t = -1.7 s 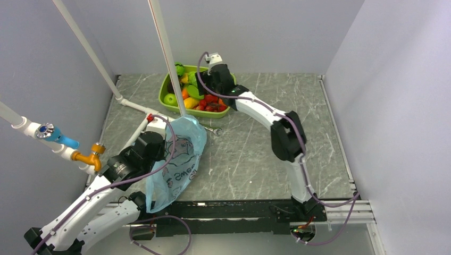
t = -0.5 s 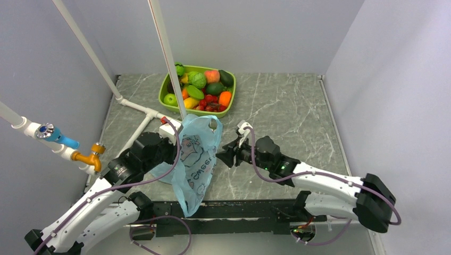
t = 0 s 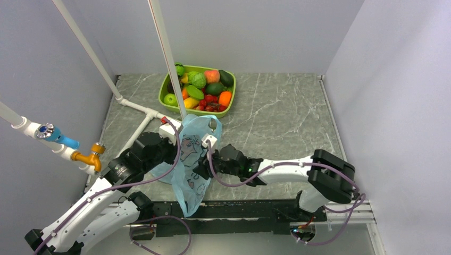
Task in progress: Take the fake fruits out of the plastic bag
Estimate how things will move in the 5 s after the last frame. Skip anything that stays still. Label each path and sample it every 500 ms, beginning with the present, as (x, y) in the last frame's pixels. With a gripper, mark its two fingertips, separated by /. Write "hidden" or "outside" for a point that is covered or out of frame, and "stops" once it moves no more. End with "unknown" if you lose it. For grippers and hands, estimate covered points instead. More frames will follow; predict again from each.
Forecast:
light blue plastic bag: (192, 161) (189, 162) (186, 163) (183, 162) (181, 160) (182, 161) (185, 162) (186, 160) (184, 159) stops
brown fake kiwi fruit: hidden hidden hidden hidden hidden hidden hidden hidden (200, 150) (218, 135) hidden
robot's left gripper: (181, 147)/(181, 147) (180, 146)/(180, 146) (179, 146)/(179, 146) (177, 146)/(177, 146) (176, 146)/(176, 146) (177, 147)/(177, 147) (178, 147)/(178, 147) (178, 148)/(178, 148) (176, 147)/(176, 147) (173, 147)/(173, 147) (169, 145)/(169, 145)
robot's right gripper: (193, 170)/(198, 163) (180, 165)/(188, 156) (168, 162)/(178, 147) (161, 163)/(170, 147) (157, 164)/(165, 150) (162, 163)/(169, 151) (175, 159)/(183, 149) (181, 157)/(189, 147) (188, 162)/(195, 152) (204, 140)/(214, 130) (234, 127)/(245, 126)

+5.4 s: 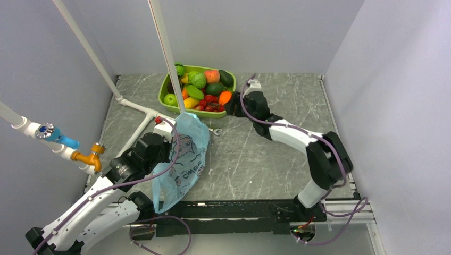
light blue plastic bag: (182, 161) (180, 160) (180, 160) (180, 160) (180, 160) (182, 161) (184, 161) (182, 162) (192, 154) (214, 138) (229, 130)
robot's left gripper: (169, 145)/(169, 145) (169, 146)/(169, 146) (169, 146)/(169, 146) (169, 146)/(169, 146) (170, 146)/(170, 146) (176, 149)/(176, 149) (180, 151)/(180, 151) (179, 151)/(179, 151) (171, 146)/(185, 153) (162, 141)/(181, 148) (159, 139)/(179, 145)
robot's right gripper: (225, 106)/(236, 106) (211, 90)/(222, 90) (210, 95)/(220, 94) (208, 94)/(221, 92) (206, 94)/(222, 92) (212, 94)/(229, 92) (216, 130)/(231, 124) (194, 138)/(206, 131) (225, 133)/(225, 133) (283, 117)/(283, 117) (300, 101)/(300, 101)

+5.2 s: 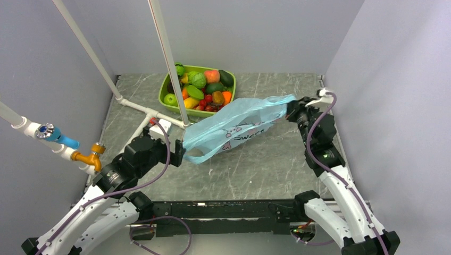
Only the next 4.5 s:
light blue plastic bag: (235, 126) (224, 138) (209, 152) (194, 167) (236, 139) (275, 111) (286, 111) (284, 125) (284, 127) (283, 128)
robot's left gripper: (165, 140)/(185, 149) (187, 146)/(200, 160) (169, 144)/(187, 155) (160, 144)/(181, 150) (162, 142)/(183, 148) (160, 133)/(182, 140) (155, 136)/(177, 142) (158, 139)/(178, 145) (141, 129)/(163, 137) (127, 125)/(150, 134)
robot's right gripper: (287, 99)/(287, 99) (243, 153)/(243, 153) (235, 165)/(235, 165) (213, 182)/(213, 181) (274, 118)/(274, 118) (311, 57)/(311, 57) (304, 93)/(320, 102) (308, 100)/(331, 111) (303, 118)/(326, 123) (322, 124)/(347, 134)

